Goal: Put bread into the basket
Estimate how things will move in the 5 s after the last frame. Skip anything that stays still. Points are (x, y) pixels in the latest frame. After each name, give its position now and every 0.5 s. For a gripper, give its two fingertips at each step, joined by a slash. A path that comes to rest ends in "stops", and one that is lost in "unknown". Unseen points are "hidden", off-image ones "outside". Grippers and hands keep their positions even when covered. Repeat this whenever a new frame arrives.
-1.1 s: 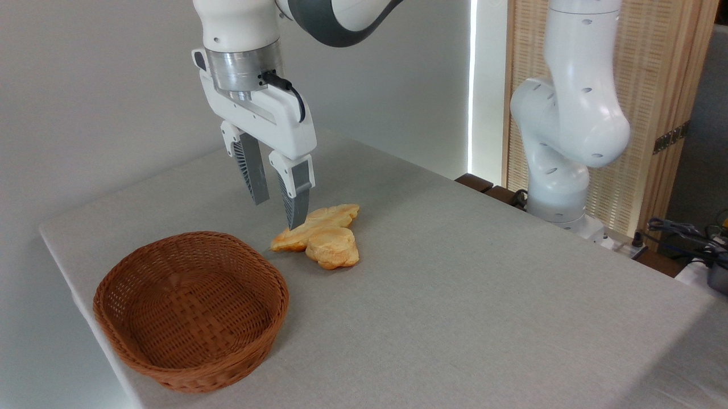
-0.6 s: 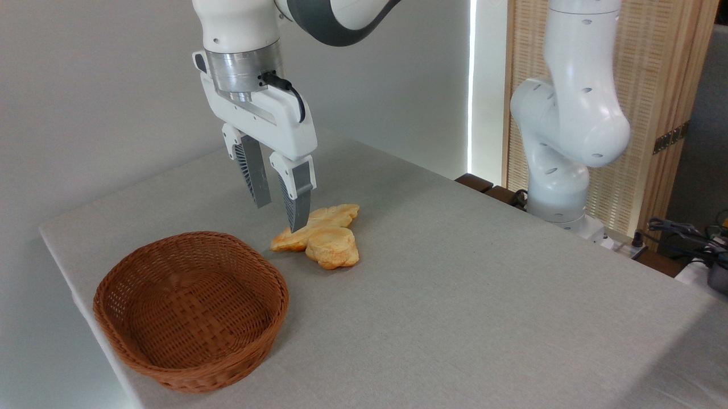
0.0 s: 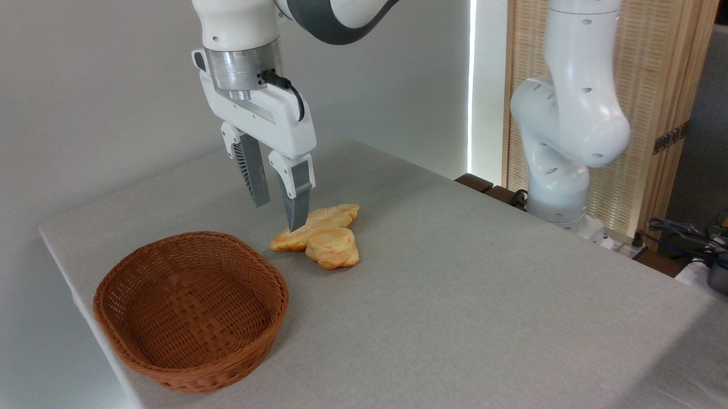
round bread roll: (332, 248) (332, 248) (332, 248) (332, 248) (332, 248) (332, 248) (334, 247) (334, 246) (332, 246) (312, 246) (243, 258)
white two-finger gripper: (262, 204)/(296, 229) (262, 204)/(296, 229) (262, 204)/(296, 229) (262, 204)/(296, 229) (266, 211)/(293, 234) (312, 233)/(333, 257) (322, 240)/(342, 259) (325, 244)/(340, 258) (323, 243)/(336, 256) (302, 238)/(314, 250) (233, 249)/(247, 262)

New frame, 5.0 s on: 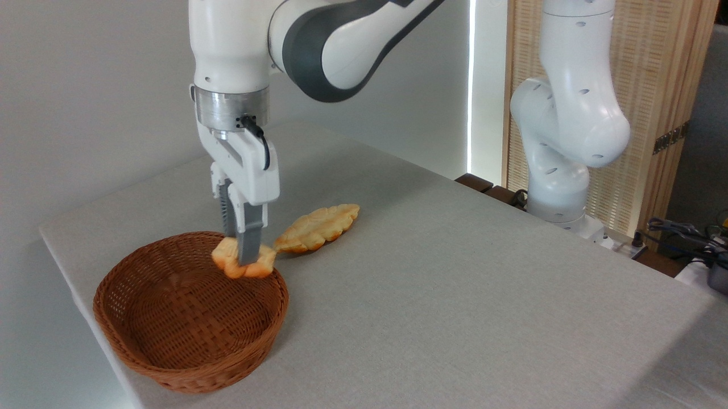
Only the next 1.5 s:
round bread roll: (243, 258) (225, 275) (208, 301) (214, 298)
white two-finger gripper: (233, 249)/(247, 262) (215, 265)/(230, 281) (212, 256)/(234, 289) (235, 210)/(264, 239)

